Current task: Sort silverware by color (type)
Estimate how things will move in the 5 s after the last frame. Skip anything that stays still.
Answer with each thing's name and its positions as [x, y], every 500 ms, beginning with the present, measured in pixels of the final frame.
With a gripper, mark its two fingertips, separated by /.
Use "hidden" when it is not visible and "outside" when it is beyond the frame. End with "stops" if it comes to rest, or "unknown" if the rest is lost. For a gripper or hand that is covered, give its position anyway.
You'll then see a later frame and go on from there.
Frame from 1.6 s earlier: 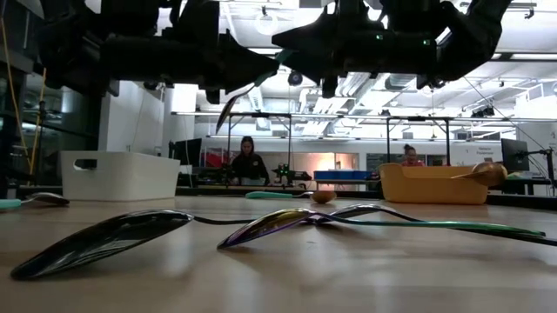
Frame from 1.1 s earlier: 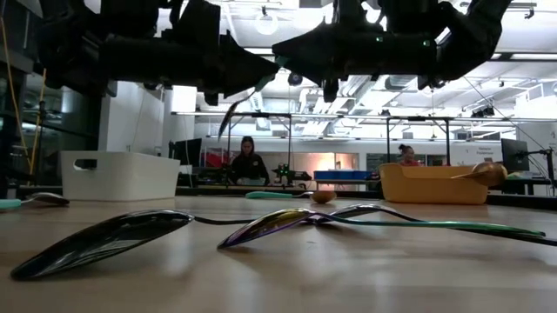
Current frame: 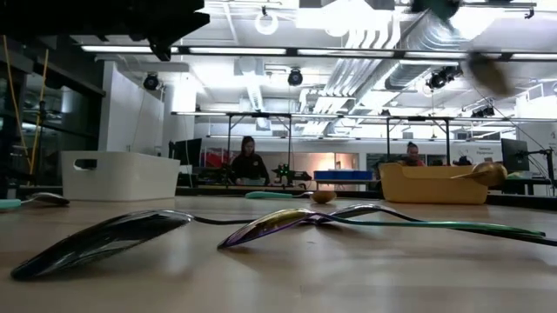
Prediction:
robot's left gripper: [209, 17]/[204, 5] [209, 25]/[205, 12] [209, 25]/[205, 13] [209, 27]/[204, 15] [209, 27]/[205, 15] [209, 28]/[205, 15] [209, 30]/[205, 18] [209, 34]/[205, 23] [210, 38]/[207, 28] stops
robot's right gripper: outside/[418, 10] outside outside outside [516, 56]/[515, 87] [345, 80]/[355, 87] [298, 134]/[306, 134] [322, 120]/[326, 135] [297, 26]/[296, 42] [296, 37]/[297, 50] [297, 36]/[297, 50]

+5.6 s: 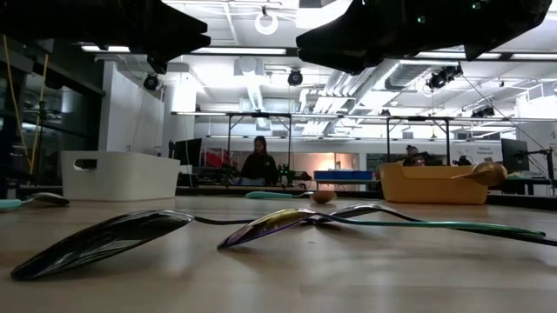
metal spoon with teal handle: [26, 202] [26, 202] [26, 202] [26, 202] [26, 202] [26, 202] [26, 201] [37, 192] [97, 152] [156, 100] [214, 48]
robot's left gripper: [210, 39]/[207, 29] [210, 44]/[209, 34] [198, 86]/[203, 75] [65, 141]/[75, 141] [41, 161]/[53, 163] [16, 198]/[32, 200] [20, 211]/[37, 214] [65, 203]/[66, 203] [171, 141]/[171, 141] [243, 24]/[243, 23] [227, 21]/[227, 21]
robot's right gripper: [297, 42]/[297, 55] [298, 44]/[298, 57] [297, 43]/[298, 58] [298, 46]/[299, 62] [299, 53]/[300, 68] [300, 55]/[300, 70] [300, 55]/[300, 70] [300, 55]/[300, 70] [300, 55]/[300, 70] [296, 33]/[297, 49] [295, 25]/[296, 46]

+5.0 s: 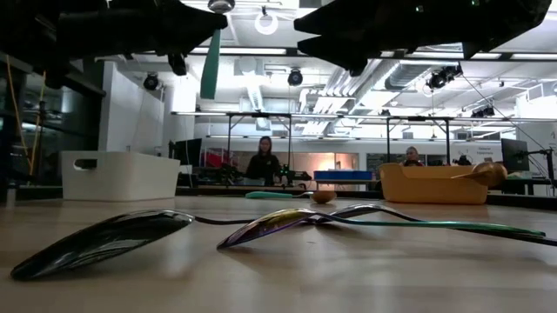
metal spoon with teal handle: [214, 48] [214, 43] [214, 39] [222, 39] [259, 57] [270, 54] [272, 51] [275, 52] [300, 58] [338, 64] [350, 62]
robot's left gripper: [227, 21]/[227, 21] [227, 20]/[227, 20] [226, 18]/[226, 18] [233, 5]/[233, 5] [271, 30]/[271, 29] [282, 26]/[282, 26] [282, 26]/[282, 25] [289, 22]/[289, 22] [289, 25]/[289, 24] [255, 41]/[254, 33] [234, 43]/[232, 29]
robot's right gripper: [295, 25]/[296, 46] [295, 28]/[297, 49] [296, 28]/[297, 51] [295, 68]/[299, 87] [277, 58]/[279, 80] [274, 59]/[277, 81] [274, 54]/[276, 76] [259, 43]/[262, 66] [262, 74]/[262, 77] [315, 85]/[316, 87] [343, 73]/[343, 75]

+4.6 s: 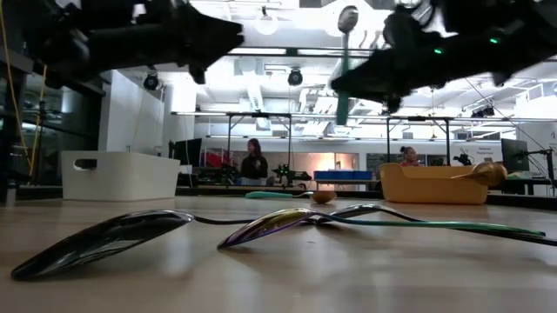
metal spoon with teal handle: [346, 65] [351, 62] [356, 58] [359, 56] [359, 56] [359, 56] [360, 55] [360, 52] [376, 30] hidden hidden
robot's left gripper: [243, 38]/[242, 29] [234, 43]/[232, 29] [233, 43]/[224, 26] [228, 38]/[216, 20] [229, 41]/[216, 23] [229, 41]/[216, 23] [234, 51]/[226, 34] [235, 52]/[228, 36] stops
robot's right gripper: [332, 86]/[332, 88] [342, 73]/[343, 76] [342, 73]/[343, 76] [342, 73]/[343, 76] [342, 73]/[343, 76] [342, 72]/[343, 75] [342, 72]/[342, 75] [343, 70]/[343, 73] [367, 41]/[366, 47] outside outside

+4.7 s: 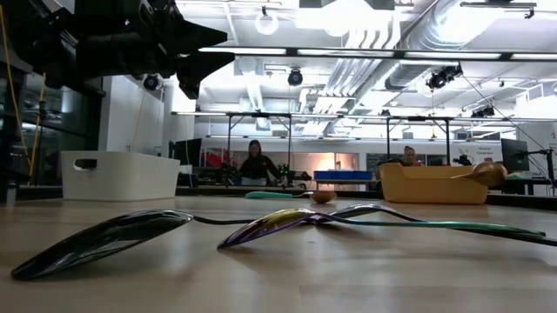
brown wooden spoon: [322, 197] [322, 197] [322, 197] [322, 197] [322, 197] [322, 197] [322, 197] [322, 197] [322, 197] [318, 197] [311, 188]
robot's left gripper: [234, 56]/[228, 39] [234, 55]/[228, 39] [234, 55]/[228, 39] [234, 55]/[228, 39] [236, 59]/[231, 44] [236, 63]/[232, 53] [236, 70]/[237, 61] [236, 70]/[236, 60] [236, 70]/[236, 60] [236, 69]/[236, 60] [236, 75]/[235, 66]
robot's right gripper: outside outside outside [427, 29]/[429, 49] [331, 123]/[336, 130] [319, 86]/[322, 93] [319, 87]/[322, 93] [321, 110]/[325, 116] [329, 164]/[331, 158] [325, 204]/[322, 195] [322, 189]/[318, 181]

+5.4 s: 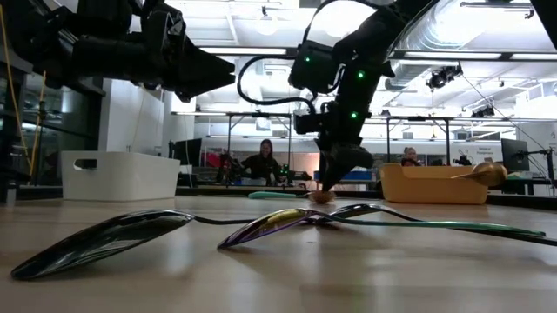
brown wooden spoon: [319, 197] [319, 197] [319, 197] [320, 195] [329, 171] [348, 107] [384, 109] [419, 111] [428, 117] [424, 121] [422, 125]
robot's left gripper: [236, 78]/[235, 69] [236, 78]/[235, 69] [236, 77]/[235, 68] [236, 77]/[235, 68] [236, 77]/[235, 68] [236, 76]/[234, 67] [236, 64]/[231, 51] [236, 65]/[231, 51] [239, 54]/[234, 41] [241, 48]/[237, 34] [241, 47]/[237, 34]
robot's right gripper: [324, 188]/[320, 181] [324, 190]/[321, 184] [326, 198]/[324, 193] [323, 201]/[323, 198] [347, 177]/[347, 177] [375, 54]/[375, 54] [394, 20]/[394, 20] [447, 77]/[447, 77] [443, 99]/[443, 99] [434, 97]/[434, 97] [433, 100]/[433, 100]

